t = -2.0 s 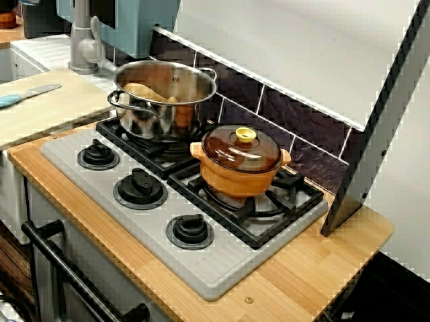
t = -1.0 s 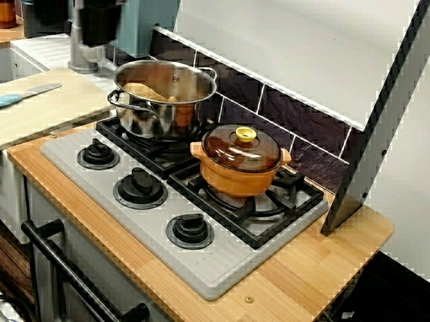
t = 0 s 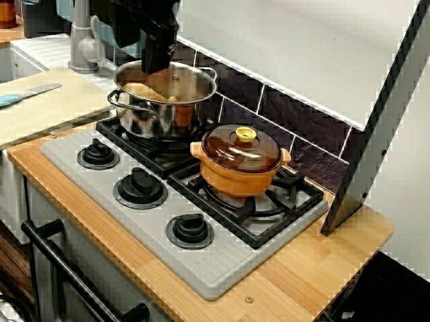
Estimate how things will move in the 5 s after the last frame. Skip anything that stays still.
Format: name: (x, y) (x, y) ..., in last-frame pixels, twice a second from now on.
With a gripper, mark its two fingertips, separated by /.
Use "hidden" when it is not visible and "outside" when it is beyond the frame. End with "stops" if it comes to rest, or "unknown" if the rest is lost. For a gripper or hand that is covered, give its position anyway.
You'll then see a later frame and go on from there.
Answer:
toy chicken drumstick: (145, 97) (145, 97) (145, 97) (145, 97) (145, 97) (145, 97) (145, 97) (145, 97) (143, 95) (140, 94) (137, 93)
black robot gripper: (125, 46)/(153, 72) (142, 47)/(167, 72) (156, 57)/(177, 81) (165, 61)/(187, 83) (164, 70)/(185, 91) (160, 79)/(180, 101) (156, 86)/(177, 107) (155, 89)/(174, 110) (155, 94)/(174, 112) (155, 98)/(174, 115) (156, 101)/(174, 116)

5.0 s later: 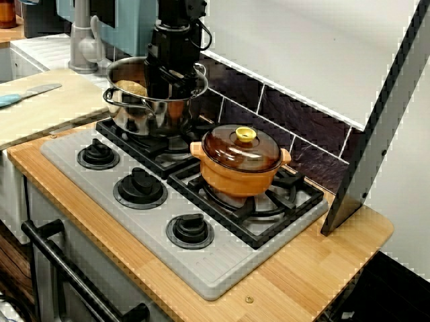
stainless steel pot: (157, 97) (153, 95) (150, 93) (149, 91) (147, 91) (145, 91) stops
toy chicken drumstick: (137, 93) (134, 92) (132, 91) (131, 89) (129, 89) (126, 89) stops
black robot gripper: (156, 101)/(174, 116) (155, 101)/(173, 116) (152, 100)/(172, 115) (150, 99)/(168, 115) (147, 96)/(167, 111) (144, 94)/(166, 108) (142, 91)/(165, 104) (147, 78)/(169, 91) (150, 78)/(168, 93) (140, 83)/(157, 98) (134, 80)/(152, 94)

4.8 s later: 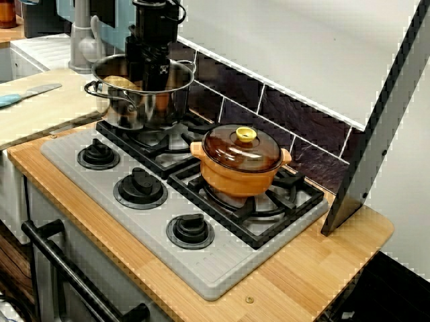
black robot gripper: (135, 80)/(153, 95) (133, 80)/(151, 93) (140, 86)/(159, 99) (146, 97)/(164, 110) (147, 101)/(165, 115) (147, 102)/(165, 115) (148, 103)/(166, 117) (145, 105)/(159, 114) (145, 107)/(156, 115) (143, 101)/(153, 108) (142, 96)/(151, 101)

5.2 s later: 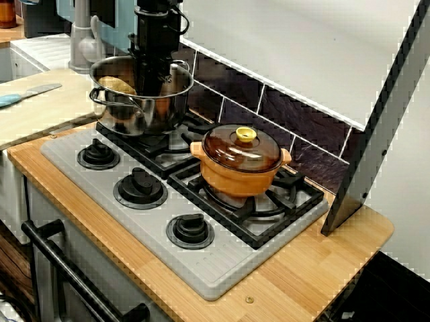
stainless steel pot: (141, 95) (141, 95) (141, 95) (140, 95) (140, 95) (139, 95) (135, 98) (123, 99) (112, 100) (98, 101) (78, 103)
toy chicken drumstick: (121, 91) (120, 91) (120, 91) (119, 91) (118, 91) (117, 91) (113, 95) hidden hidden hidden hidden
black robot gripper: (141, 93)/(150, 98) (139, 92)/(152, 99) (136, 90)/(155, 100) (135, 90)/(157, 102) (137, 91)/(158, 105) (136, 91)/(157, 105) (131, 93)/(153, 105) (117, 93)/(135, 103) (103, 93)/(117, 100) (89, 93)/(99, 97) (74, 89)/(83, 94)

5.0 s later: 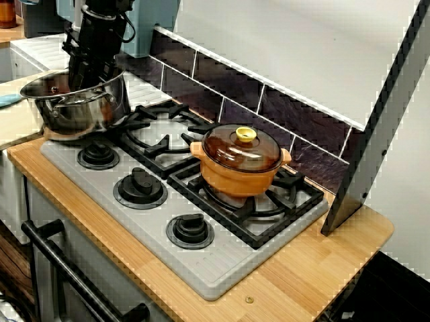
stainless steel pot: (78, 103) (75, 103) (69, 103) (67, 99) (65, 95) (64, 91) stops
black robot gripper: (74, 89)/(83, 94) (72, 86)/(82, 90) (70, 82)/(79, 85) (66, 82)/(76, 85) (63, 82)/(72, 86) (59, 82)/(69, 86) (58, 75)/(73, 82) (55, 66)/(76, 80) (57, 66)/(72, 82) (58, 70)/(66, 86) (54, 74)/(58, 91)

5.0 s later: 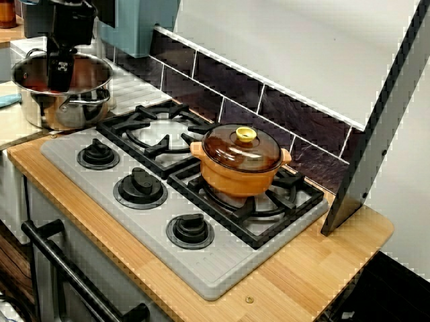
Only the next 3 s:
black robot gripper: (54, 74)/(58, 91) (53, 79)/(56, 96) (55, 78)/(59, 95) (58, 77)/(63, 95) (60, 78)/(65, 96) (60, 82)/(64, 99) (59, 85)/(63, 101)

